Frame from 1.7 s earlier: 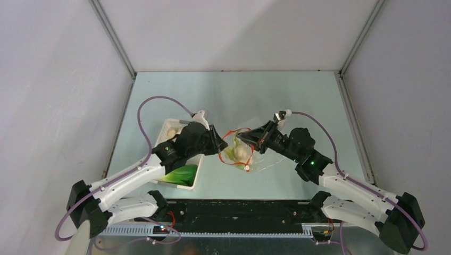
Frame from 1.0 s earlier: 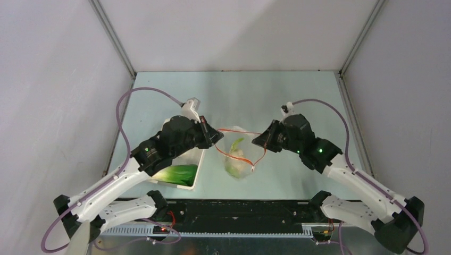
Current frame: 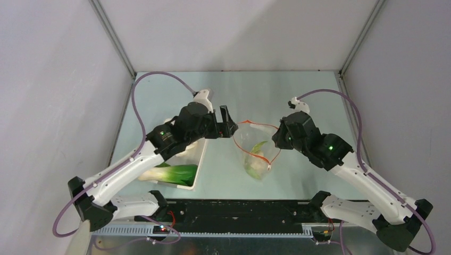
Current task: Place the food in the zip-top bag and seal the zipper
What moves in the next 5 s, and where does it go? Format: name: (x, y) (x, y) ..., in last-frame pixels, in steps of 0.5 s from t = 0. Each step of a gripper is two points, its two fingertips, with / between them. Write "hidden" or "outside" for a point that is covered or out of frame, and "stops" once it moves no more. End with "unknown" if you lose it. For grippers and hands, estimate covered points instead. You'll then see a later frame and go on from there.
white oyster mushroom cluster: (185, 147) (185, 147) (185, 147) (185, 147) (187, 147) (177, 133) (193, 115) (236, 120) (262, 135) (262, 142) (254, 149)
left gripper: (237, 127)/(231, 135) (205, 133)/(196, 143) (188, 137)/(178, 147) (192, 137)/(181, 148) (189, 139)/(182, 147) (178, 132)/(173, 139) (193, 116)/(187, 125) (233, 120)/(228, 128) (259, 134)/(254, 140) (262, 140)/(255, 145) (258, 143)/(250, 147)

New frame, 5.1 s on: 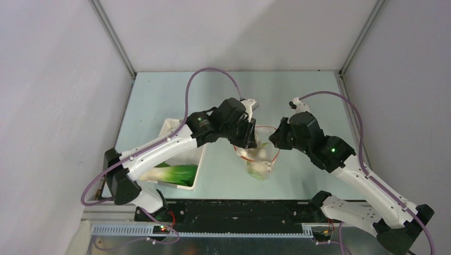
bok choy: (171, 174) (171, 174) (171, 174) (171, 174) (171, 174) (171, 174) (171, 174) (171, 174) (171, 173) (169, 166) (166, 157)
left gripper: (256, 144)/(249, 148) (256, 144)/(249, 147) (267, 145)/(252, 144) (254, 136)/(240, 142) (205, 144)/(192, 151) (171, 163)/(156, 177) (164, 167)/(147, 185) (162, 168)/(148, 185) (160, 166)/(151, 178) (156, 157)/(150, 167) (153, 147)/(147, 155)

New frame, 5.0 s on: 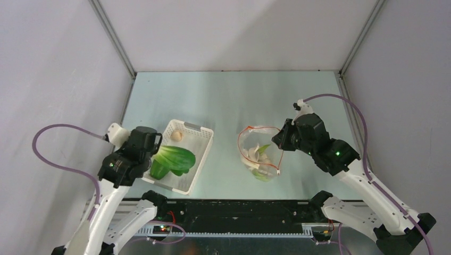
clear zip-top bag with orange zipper: (260, 152) (259, 151) (259, 151) (259, 151) (259, 150) (259, 150) (256, 151) (250, 154) (251, 155) (257, 154) (256, 154)
white oyster mushroom cluster: (253, 156) (252, 155) (252, 156) (253, 156) hidden hidden hidden (241, 160) (242, 160) (250, 161) (249, 162)
bok choy: (166, 156) (169, 137) (208, 122) (241, 127) (250, 133) (255, 138) (251, 137) (245, 132) (246, 136) (249, 144) (248, 146)
left gripper: (153, 147)/(147, 155) (154, 125)/(149, 134) (193, 102)/(189, 107) (233, 105)/(229, 109) (246, 114)/(239, 120) (252, 122)/(244, 128) (246, 122)/(238, 127) (238, 116)/(229, 119) (240, 121)/(230, 124) (243, 131)/(233, 134) (243, 133)/(233, 135)
right gripper: (272, 138)/(274, 141) (270, 135)/(272, 139) (268, 135)/(270, 139) (267, 135)/(269, 139) (267, 135)/(269, 138) (266, 135)/(268, 137) (262, 135)/(265, 138) (259, 136)/(261, 139) (256, 136)/(258, 139) (255, 134)/(256, 137) (253, 134)/(255, 137)

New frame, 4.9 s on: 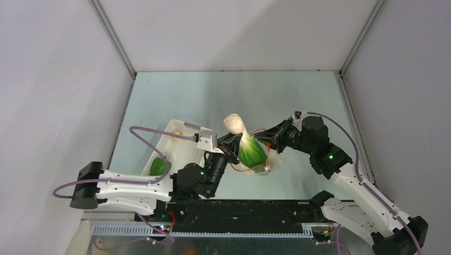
clear zip-top bag with orange zipper: (256, 154) (255, 156) (240, 160) (242, 162) (248, 163) (250, 162) (250, 163) (249, 164) (250, 162) (250, 158) (250, 155)
white oyster mushroom cluster: (249, 161) (249, 164) (234, 169) (233, 172) (236, 173) (238, 173) (238, 174) (239, 176) (239, 173) (241, 168) (241, 164)
bok choy: (248, 145) (249, 149) (237, 153) (239, 151) (247, 150) (252, 154) (251, 156) (250, 158) (250, 156) (251, 154) (251, 151)
cauliflower with pale green leaves: (269, 160) (272, 164) (252, 169) (249, 174) (250, 177) (252, 175) (252, 177) (252, 178) (253, 176) (254, 171) (254, 168)
left gripper: (242, 133)/(233, 135) (244, 136)/(234, 137) (233, 137)/(224, 137) (236, 135)/(227, 135) (248, 135)/(239, 134) (253, 139)/(244, 138) (254, 143)/(246, 139) (254, 148)/(248, 141) (250, 151)/(244, 145) (243, 148)/(236, 152) (239, 144)/(234, 152)
right gripper: (254, 134)/(255, 137) (252, 137)/(254, 140) (241, 141)/(243, 144) (251, 144)/(253, 147) (260, 145)/(262, 148) (263, 142)/(266, 144) (262, 141)/(264, 144) (261, 141)/(263, 144) (259, 139)/(261, 142) stops

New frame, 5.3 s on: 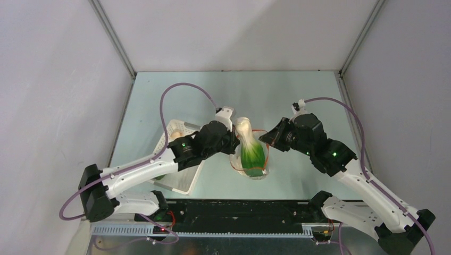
clear zip-top bag with orange zipper: (249, 154) (249, 151) (246, 151) (245, 151) (245, 151) (241, 155) (237, 160) (234, 161) (239, 160) (245, 160) (246, 158)
white oyster mushroom cluster: (241, 162) (240, 155) (239, 153) (238, 153) (238, 153) (233, 156) (228, 159) (227, 158) (233, 155) (239, 153) (239, 154)
bok choy: (250, 149) (254, 149) (252, 149) (251, 149) (250, 146) (245, 152) (240, 159) (238, 161) (244, 160) (250, 161) (250, 160)
left gripper: (240, 142)/(236, 147) (231, 133)/(228, 136) (231, 131)/(229, 134) (233, 131)/(231, 134) (234, 132)/(232, 135) (232, 132)/(231, 136) (231, 133)/(229, 138) (232, 134)/(230, 138) (235, 130)/(229, 138) (243, 134)/(233, 145) (247, 144)/(240, 152)
right gripper: (259, 137)/(261, 140) (266, 140)/(268, 143) (266, 136)/(277, 149) (259, 135)/(271, 153) (249, 132)/(258, 150) (242, 135)/(251, 151) (236, 142)/(245, 153) (235, 144)/(242, 153) (240, 138)/(248, 150) (246, 135)/(254, 149) (251, 136)/(256, 148)

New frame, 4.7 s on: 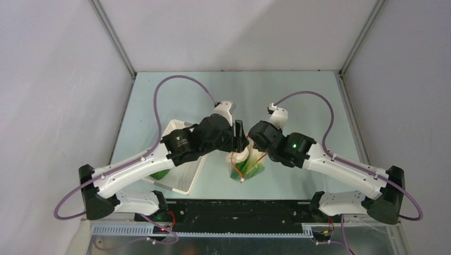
clear zip-top bag with orange zipper: (245, 160) (246, 157) (245, 154) (248, 152) (242, 155) (236, 157) (238, 157) (240, 156) (233, 163) (222, 172) (218, 172)
white oyster mushroom cluster: (239, 154) (238, 154) (240, 149) (241, 148) (235, 154) (228, 160) (230, 161) (231, 161) (225, 166) (216, 171) (213, 171)
bok choy: (250, 161) (250, 160) (247, 159) (251, 154) (248, 153) (246, 152) (248, 152) (249, 152) (243, 159) (233, 168) (229, 168)
cauliflower with pale green leaves: hidden hidden hidden hidden hidden (225, 172) (229, 171) (231, 172) (224, 177) (213, 185) (209, 184)
left gripper: (249, 142)/(240, 151) (245, 145)/(240, 154) (240, 144)/(237, 149) (239, 144)/(235, 149) (241, 144)/(238, 148) (243, 144)/(240, 148) (244, 144)/(241, 147) (246, 144)/(243, 148) (239, 146)/(236, 149) (230, 147)/(227, 151) (228, 149)/(226, 153)
right gripper: (249, 136)/(255, 149) (254, 137)/(256, 148) (249, 144)/(255, 156) (256, 145)/(262, 159) (252, 144)/(257, 157) (248, 143)/(252, 154) (248, 141)/(253, 153) (250, 140)/(254, 151) (243, 147)/(246, 156) (231, 158)/(236, 163) (229, 158)/(233, 163)

